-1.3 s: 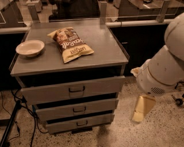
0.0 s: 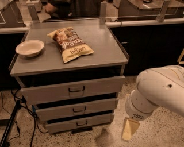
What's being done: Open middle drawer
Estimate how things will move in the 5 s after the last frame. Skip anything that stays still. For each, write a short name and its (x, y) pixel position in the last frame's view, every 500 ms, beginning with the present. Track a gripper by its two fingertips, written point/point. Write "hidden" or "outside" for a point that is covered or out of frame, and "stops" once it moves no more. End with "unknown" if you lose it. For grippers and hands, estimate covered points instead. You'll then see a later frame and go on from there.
robot gripper with yellow fingers: (125, 140)/(127, 95) (122, 143)/(124, 101) (112, 146)/(115, 116) (104, 146)/(109, 118) (102, 146)/(109, 118) (99, 146)/(110, 115) (99, 146)/(110, 114) (97, 146)/(109, 112) (91, 144)/(102, 108) (88, 141)/(98, 106) (87, 140)/(97, 106)

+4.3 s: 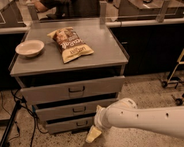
robot gripper with yellow fingers: (88, 142)/(98, 106) (87, 141)/(98, 106) (86, 139)/(97, 106) (85, 133)/(96, 103) (84, 130)/(95, 102) (86, 127)/(97, 101) (87, 123)/(97, 98) (86, 123)/(96, 99) (85, 123)/(95, 99) (85, 123)/(93, 100) (85, 126)/(92, 101)

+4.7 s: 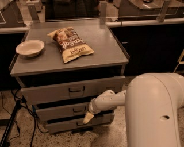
gray drawer with black handle: (77, 108) (77, 109) (77, 111) (77, 112) (77, 113) stops
robot gripper with yellow fingers: (85, 123)/(92, 100) (85, 127)/(92, 102) (85, 130)/(93, 103) (86, 133)/(93, 106) (88, 143)/(96, 112) (88, 145)/(96, 113) (87, 141)/(95, 109) (85, 136)/(93, 107) (84, 134)/(91, 106) (85, 132)/(91, 106) (85, 132)/(91, 106)

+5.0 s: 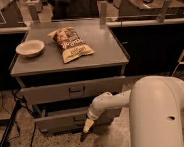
gray drawer with black handle: (77, 113) (78, 116) (78, 117) (78, 117) (78, 117) (78, 118) (78, 119) (79, 121) (79, 122) (80, 124) (80, 124)
robot gripper with yellow fingers: (85, 132)/(91, 106) (87, 134)/(92, 109) (88, 133)/(92, 113) (88, 132)/(91, 116) (89, 130)/(91, 119) (90, 130)/(91, 119) (91, 131)/(91, 122) (92, 132)/(92, 124) (92, 134)/(93, 125) (93, 136)/(94, 126) (94, 136)/(95, 127)

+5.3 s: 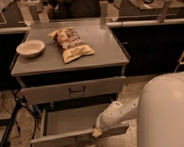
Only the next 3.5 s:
robot gripper with yellow fingers: (94, 136)/(95, 127) (94, 136)/(95, 127) (94, 136)/(95, 127) (94, 139)/(97, 123) (93, 143)/(97, 121) (93, 142)/(96, 120) (93, 142)/(96, 120) (96, 144)/(98, 122)

